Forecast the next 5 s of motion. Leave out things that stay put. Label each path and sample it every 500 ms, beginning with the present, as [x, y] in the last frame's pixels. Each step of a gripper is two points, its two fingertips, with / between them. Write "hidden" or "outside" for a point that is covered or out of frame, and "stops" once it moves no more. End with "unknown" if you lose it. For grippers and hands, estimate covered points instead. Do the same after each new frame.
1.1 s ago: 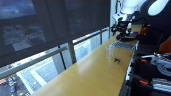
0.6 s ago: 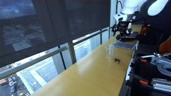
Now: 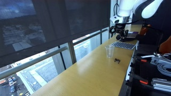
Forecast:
gripper: [112, 37]/[121, 40] [110, 36]/[119, 39] [110, 36]/[119, 39] [111, 38]/[121, 41] [112, 39]/[122, 42] [113, 39]/[123, 42] [114, 38]/[123, 41] [113, 38]/[123, 41] [112, 36]/[121, 39] [110, 32]/[118, 36] [107, 31]/[115, 35]

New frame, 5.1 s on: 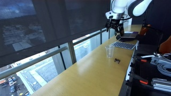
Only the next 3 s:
gripper: [107, 32]/[115, 35] [109, 36]/[117, 39] [110, 38]/[119, 41] [112, 36]/[120, 39] [112, 35]/[121, 38] [110, 33]/[118, 37] [107, 32]/[114, 35]

